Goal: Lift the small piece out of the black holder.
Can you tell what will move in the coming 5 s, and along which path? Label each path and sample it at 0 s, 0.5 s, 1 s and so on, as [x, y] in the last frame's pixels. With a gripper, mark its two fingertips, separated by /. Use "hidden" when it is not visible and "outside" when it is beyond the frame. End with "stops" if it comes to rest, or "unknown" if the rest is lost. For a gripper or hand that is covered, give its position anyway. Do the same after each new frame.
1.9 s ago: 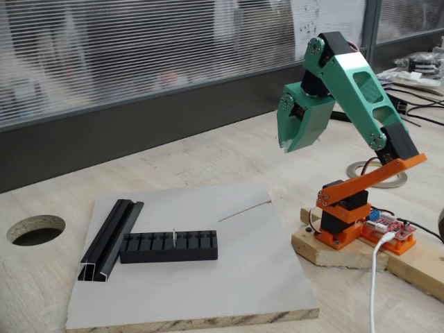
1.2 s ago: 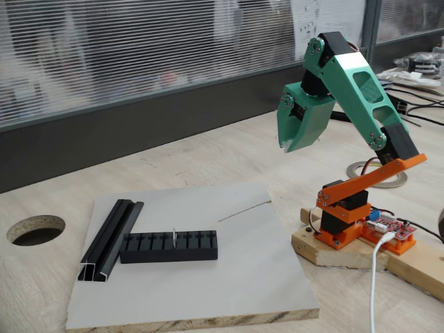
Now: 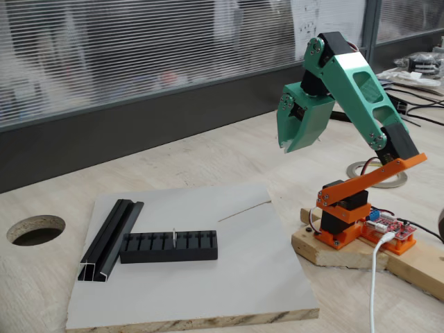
gripper: [304, 154]/[303, 153] [304, 156]/[303, 156] [264, 170]/[263, 169] [253, 184]/[252, 184] [251, 188]/[250, 188] [223, 218]/[219, 217] [210, 220]/[184, 207] [203, 238]/[177, 227] [199, 244]/[172, 235] [180, 247]/[153, 238] [198, 250]/[171, 244]

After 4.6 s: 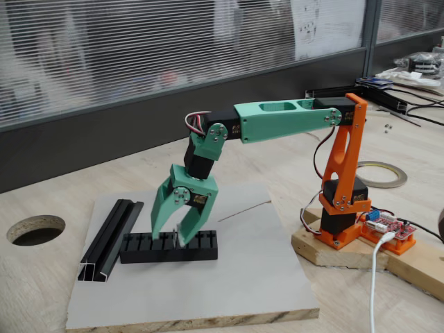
small silver metal piece: [175, 239] [175, 239] [175, 239] [175, 239] [175, 239] [177, 239] [177, 237] [172, 223] [167, 209] [169, 171] [176, 144]
black slotted holder: [169, 247] [169, 247] [169, 247] [169, 247] [169, 247] [170, 247] [171, 247] [171, 252] [171, 256] stops
gripper: [181, 248]/[154, 239] [196, 250]/[168, 244] [193, 256]/[165, 250] [182, 259]/[155, 252] [182, 258]/[155, 252] [182, 257]/[178, 257] [181, 257]/[181, 257] [177, 241]/[177, 241] [173, 225]/[173, 225] [172, 185]/[172, 185] [176, 158]/[176, 158]

